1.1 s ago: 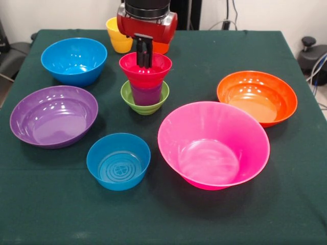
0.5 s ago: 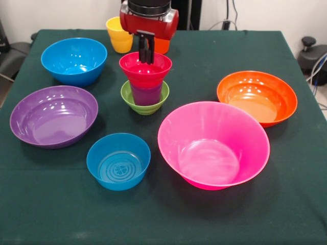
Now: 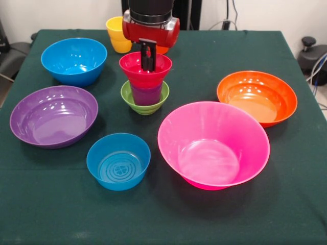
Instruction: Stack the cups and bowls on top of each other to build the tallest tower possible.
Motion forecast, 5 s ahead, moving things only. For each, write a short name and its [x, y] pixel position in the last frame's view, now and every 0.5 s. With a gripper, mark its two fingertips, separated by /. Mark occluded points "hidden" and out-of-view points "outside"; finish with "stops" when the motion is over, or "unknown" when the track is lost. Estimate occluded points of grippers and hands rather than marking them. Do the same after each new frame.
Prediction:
small red bowl: [146, 70] [146, 70] [146, 70] [146, 70] [146, 71] [141, 76] [137, 80] stops
black two-finger gripper: [145, 70]/[152, 71] [148, 76]/[155, 77] [149, 78]/[156, 79] [148, 79]/[155, 80] [144, 83]/[151, 84] [138, 90]/[145, 91] [134, 93]/[141, 94] [136, 89]/[144, 90] [142, 82]/[149, 83] [143, 80]/[151, 81] [145, 82]/[153, 83]

